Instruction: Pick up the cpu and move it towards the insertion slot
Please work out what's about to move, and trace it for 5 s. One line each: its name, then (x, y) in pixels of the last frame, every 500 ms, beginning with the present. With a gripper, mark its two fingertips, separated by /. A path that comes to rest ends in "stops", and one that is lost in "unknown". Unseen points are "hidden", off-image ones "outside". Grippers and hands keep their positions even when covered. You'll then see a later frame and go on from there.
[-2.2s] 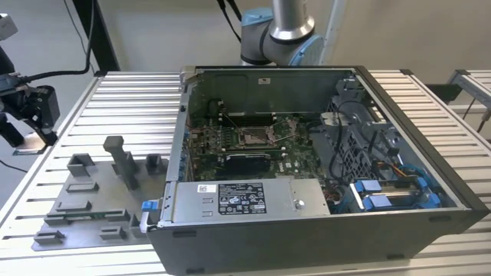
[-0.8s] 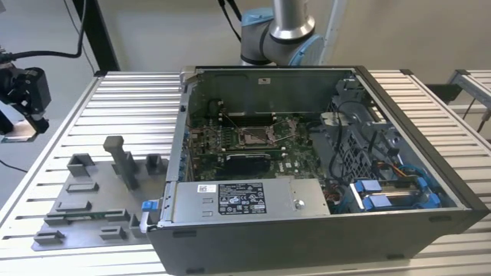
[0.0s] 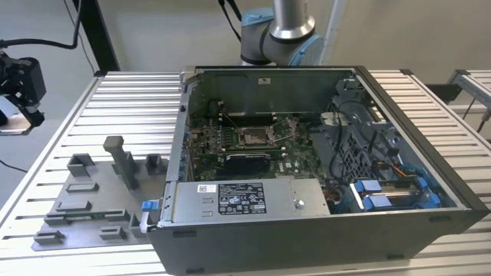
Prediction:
square CPU chip: (16, 125) (12, 120) (9, 117) (7, 113) (5, 110) (4, 108) (4, 108) (9, 108) (18, 107) (30, 107) (42, 107)
gripper: (20, 120)/(20, 120) (17, 116)/(17, 116) (14, 111)/(14, 111) (11, 108)/(11, 108) (10, 106)/(10, 106) (8, 104)/(8, 104) (8, 104)/(8, 104) (12, 104)/(12, 104) (23, 104)/(23, 104) (36, 104)/(36, 104) (48, 104)/(48, 104)

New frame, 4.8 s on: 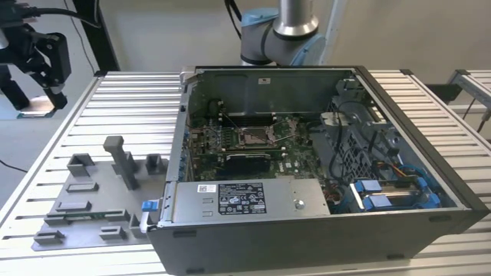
square CPU chip: (38, 107) (50, 107) (61, 106) (73, 106) (85, 105) (97, 105) (110, 104) (122, 104) (133, 104) (145, 103) (156, 103)
gripper: (43, 104)/(43, 104) (55, 104)/(55, 104) (67, 104)/(67, 104) (78, 104)/(78, 104) (90, 104)/(90, 104) (102, 104)/(102, 104) (113, 104)/(113, 104) (125, 104)/(125, 104) (137, 104)/(137, 104) (148, 104)/(148, 104) (158, 104)/(158, 104)

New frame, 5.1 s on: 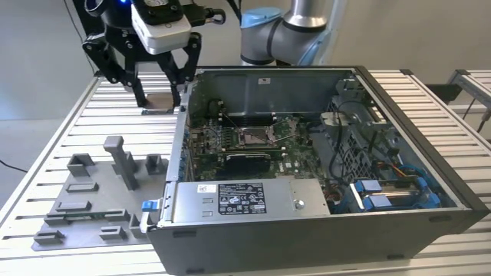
square CPU chip: (158, 103) (170, 103) (181, 103) (191, 102) (201, 102) (211, 102) (220, 102) (229, 101) (238, 101) (247, 100) (257, 100)
gripper: (161, 104)/(161, 104) (171, 104)/(171, 104) (182, 105)/(182, 105) (192, 105)/(192, 105) (202, 105)/(202, 105) (211, 105)/(211, 105) (218, 105)/(218, 105) (226, 105)/(226, 105) (235, 105)/(235, 105) (244, 105)/(244, 105) (252, 105)/(252, 105)

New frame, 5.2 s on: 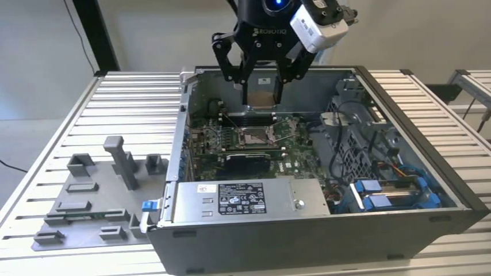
square CPU chip: (261, 100) (268, 100) (275, 100) (283, 100) (285, 99) (285, 99) (285, 98) (285, 96) (284, 95) stops
gripper: (255, 105)/(255, 105) (265, 105)/(265, 105) (272, 105)/(272, 105) (279, 104)/(279, 104) (282, 104)/(282, 104) (282, 104)/(282, 104) (282, 103)/(282, 103) (281, 102)/(281, 102) (281, 100)/(281, 100) stops

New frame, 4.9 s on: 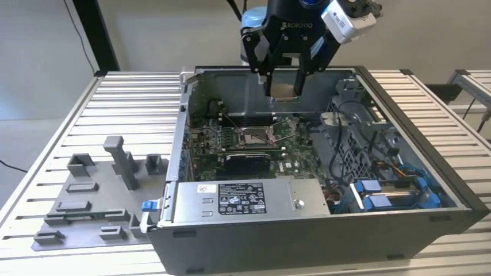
square CPU chip: (283, 92) (283, 91) (283, 90) (284, 90) (284, 90) (284, 89) (283, 87) (282, 84) (280, 82) stops
gripper: (280, 97)/(280, 97) (280, 96)/(280, 96) (280, 95)/(280, 95) (281, 94)/(281, 94) (281, 94)/(281, 94) (281, 94)/(281, 94) (280, 92)/(280, 92) (279, 89)/(279, 89) (278, 86)/(278, 86) stops

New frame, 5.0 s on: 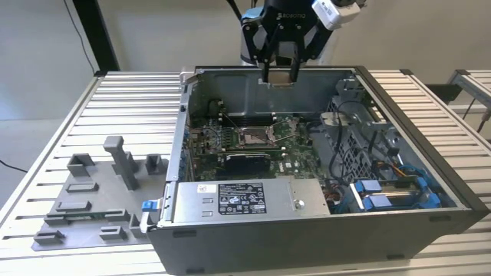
square CPU chip: (279, 78) (276, 76) (273, 73) (270, 71) (267, 69) (265, 67) stops
gripper: (277, 83)/(277, 83) (275, 81)/(275, 81) (273, 77)/(273, 77) (269, 74)/(269, 74) (265, 72)/(265, 72) (264, 70)/(264, 70) (263, 68)/(263, 68) stops

